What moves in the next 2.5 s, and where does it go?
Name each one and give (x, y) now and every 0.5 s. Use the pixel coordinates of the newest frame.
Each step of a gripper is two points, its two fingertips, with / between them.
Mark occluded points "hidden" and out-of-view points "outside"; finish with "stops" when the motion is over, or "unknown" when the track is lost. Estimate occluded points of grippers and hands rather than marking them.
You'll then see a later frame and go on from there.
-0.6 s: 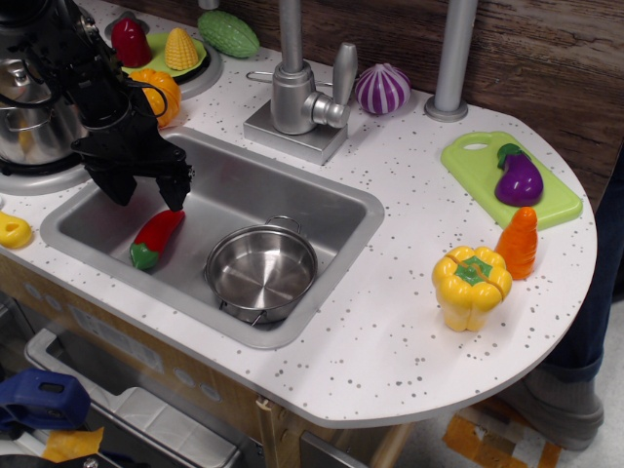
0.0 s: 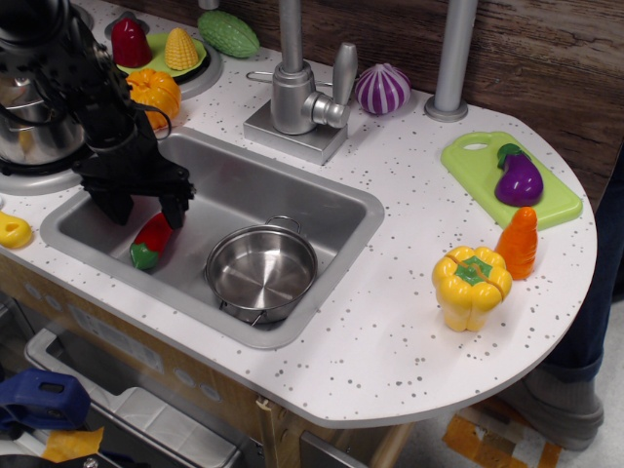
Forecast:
red toy chili pepper: (155, 237) (157, 239) (157, 239) (167, 209) (221, 195) (250, 201)
black robot gripper: (122, 223)/(176, 228) (131, 247)/(181, 251) (138, 251)/(180, 254) (148, 221)/(189, 224) (199, 210)/(245, 209) (228, 217)/(275, 213)

